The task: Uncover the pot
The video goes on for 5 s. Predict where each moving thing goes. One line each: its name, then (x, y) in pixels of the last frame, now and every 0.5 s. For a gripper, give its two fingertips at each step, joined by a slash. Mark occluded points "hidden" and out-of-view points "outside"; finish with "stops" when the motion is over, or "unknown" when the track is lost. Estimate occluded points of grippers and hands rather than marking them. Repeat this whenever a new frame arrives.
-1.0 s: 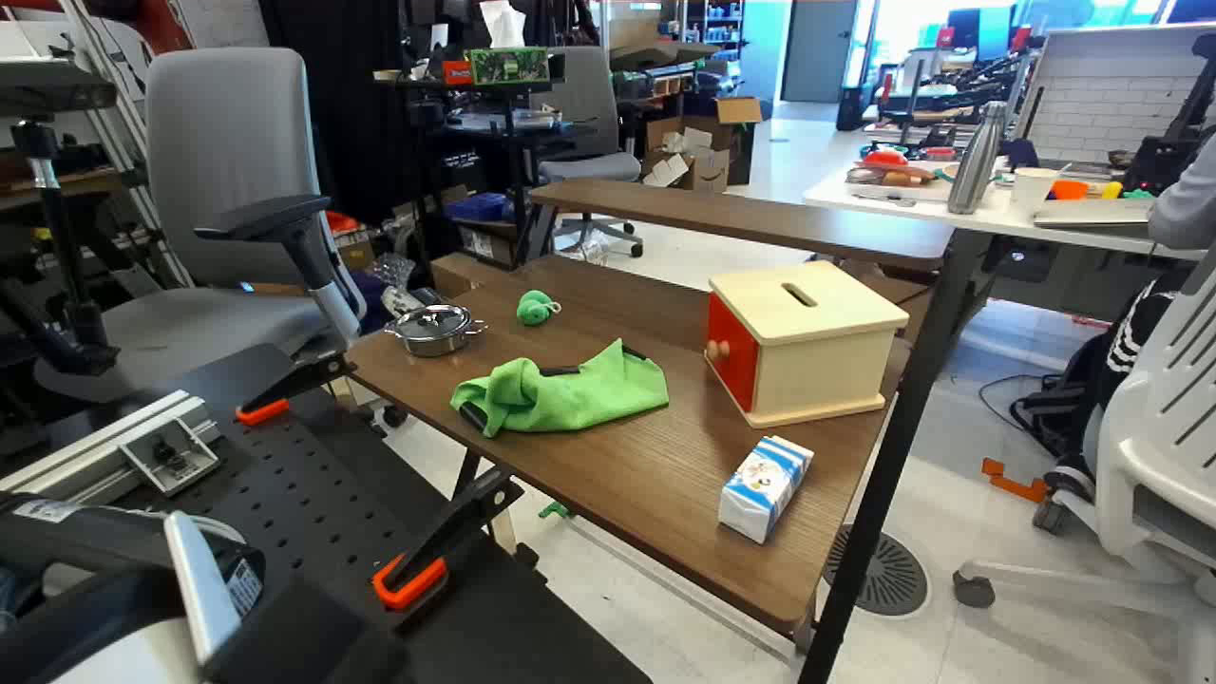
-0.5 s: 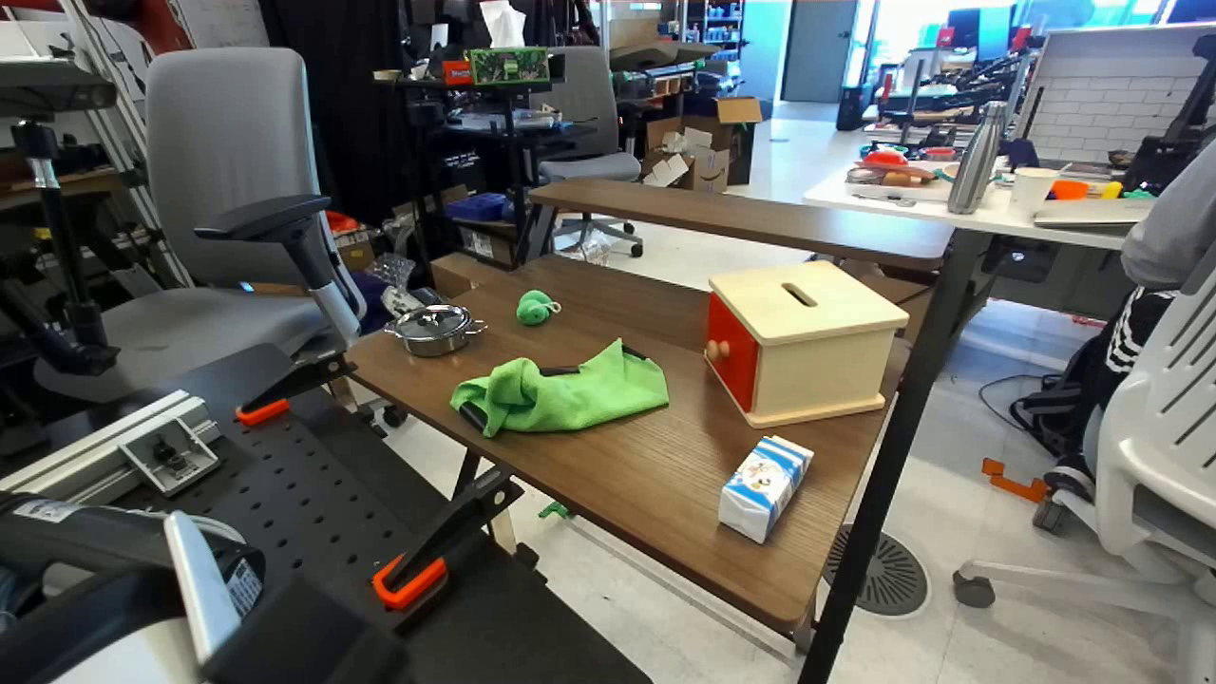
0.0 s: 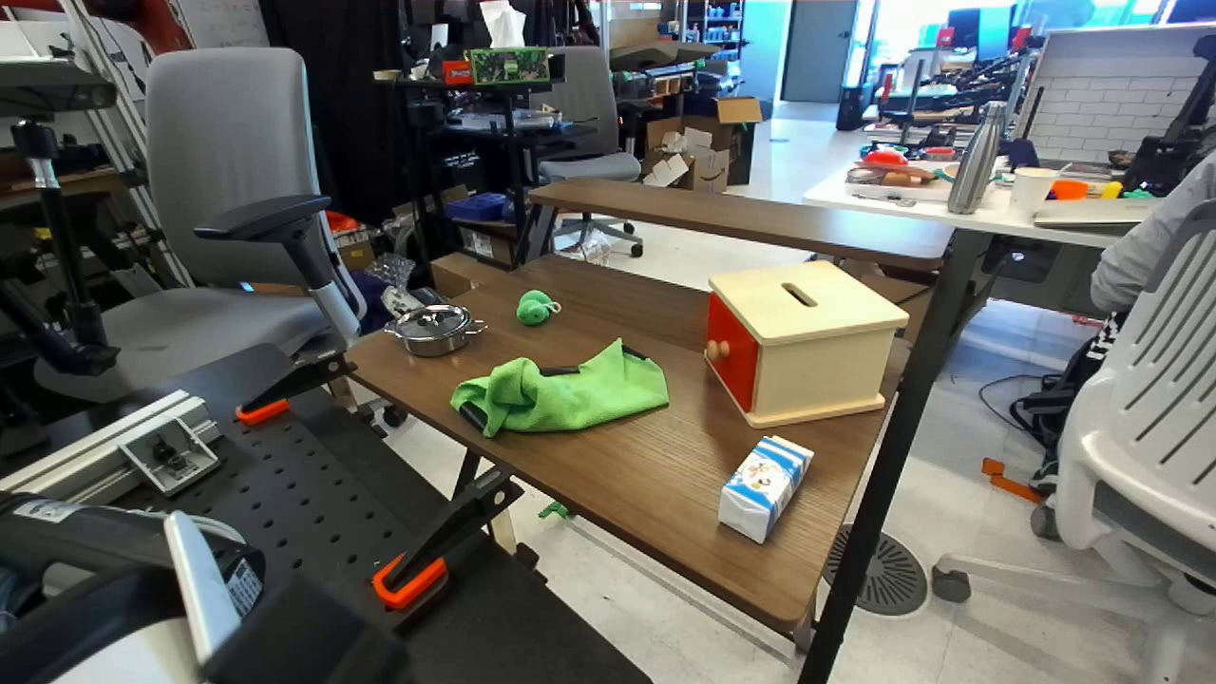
gripper: outside outside outside outside (330, 102)/(307, 84) (356, 220)/(332, 195) (391, 264)/(366, 238) (418, 296)/(394, 270) (425, 309)/(400, 284) (429, 319)/(409, 298) (430, 323)/(424, 316)

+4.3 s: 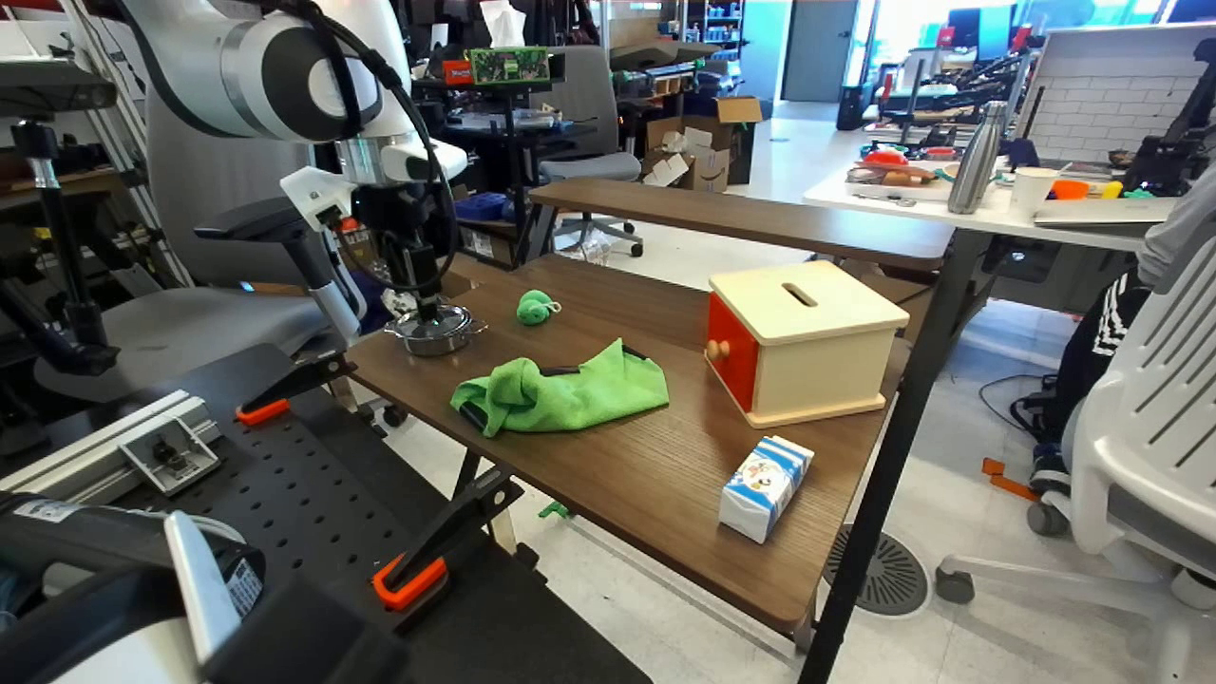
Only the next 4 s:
silver metal pot lid: (433, 319) (437, 313) (441, 306) (449, 300) (510, 296) (571, 292) (617, 296) (621, 316) (621, 317)
gripper: (428, 314)/(404, 289) (429, 322)/(416, 309) (432, 321)/(428, 316) (444, 299)/(439, 293) (509, 249)/(504, 245) (586, 264)/(582, 258) (611, 299)/(609, 293) (615, 320)/(615, 314) (612, 312)/(610, 295)

